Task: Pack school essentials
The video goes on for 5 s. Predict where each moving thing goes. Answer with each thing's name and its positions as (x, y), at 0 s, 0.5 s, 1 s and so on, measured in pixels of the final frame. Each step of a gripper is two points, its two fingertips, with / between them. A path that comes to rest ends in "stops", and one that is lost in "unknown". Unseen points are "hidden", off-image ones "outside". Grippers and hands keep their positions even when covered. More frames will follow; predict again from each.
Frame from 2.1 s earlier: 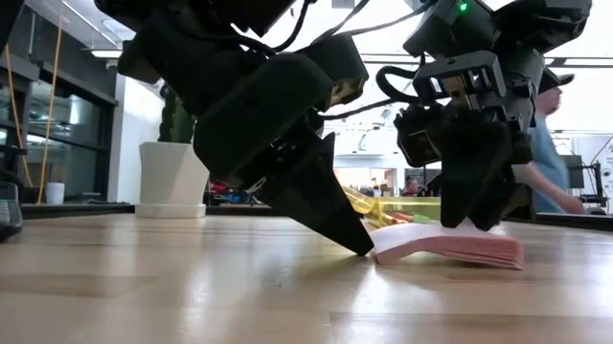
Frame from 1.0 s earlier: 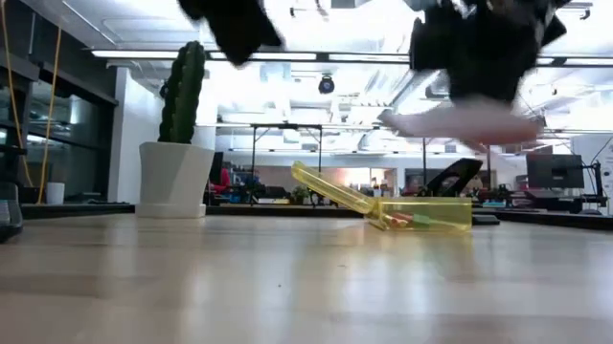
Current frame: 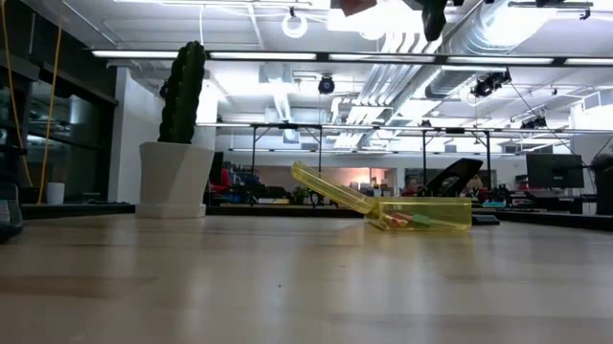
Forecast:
pink sticky note pad: (353, 1) (379, 62) (408, 148) (408, 191) (409, 204) (410, 211) stops
robot's right gripper: outside (387, 1)/(387, 1) (425, 135)/(425, 135) (416, 177)/(416, 177) (418, 184)/(420, 186) (394, 126)/(397, 135) outside outside outside outside outside/(391, 4)

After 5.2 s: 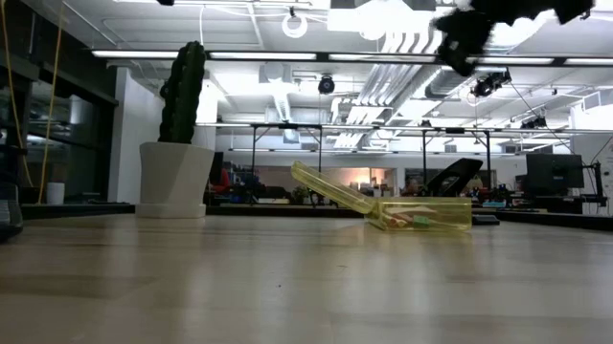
robot's right gripper: outside/(429, 20) outside outside outside outside outside outside outside outside outside outside

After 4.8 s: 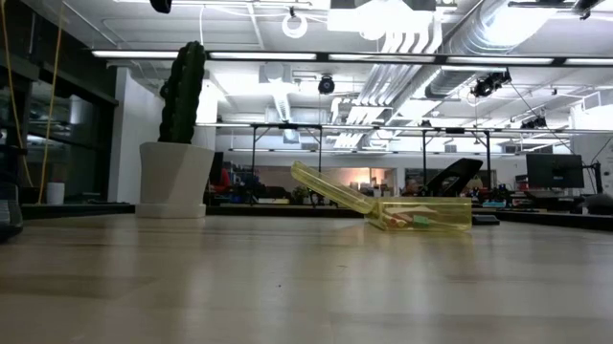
small red stationery item: hidden (498, 61) hidden hidden hidden hidden (432, 199) (435, 212) (437, 217) stops
robot's right gripper: outside (516, 64)/(513, 66) (324, 1)/(324, 3) outside outside (416, 151)/(416, 151) (432, 211)/(432, 210) (437, 214)/(436, 214) (417, 143)/(418, 147) (408, 25)/(404, 42) (407, 4)/(403, 21)

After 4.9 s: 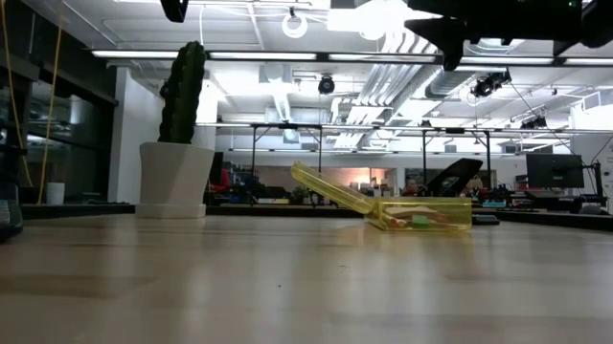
robot's left gripper: outside outside outside outside outside outside outside outside (162, 45)/(162, 45) (165, 72)/(165, 72) (162, 73)/(162, 73)
robot's right gripper: (407, 5)/(403, 22) (407, 4)/(403, 21) (407, 4)/(403, 21) (406, 10)/(404, 16) (405, 13)/(405, 13) (410, 1)/(410, 1) stops

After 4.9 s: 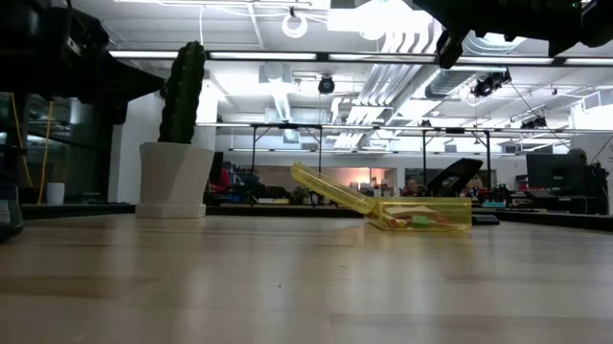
robot's right gripper: outside outside outside (511, 8)/(511, 8) (507, 57)/(507, 57) (496, 71)/(496, 71) (488, 80)/(488, 80) stops

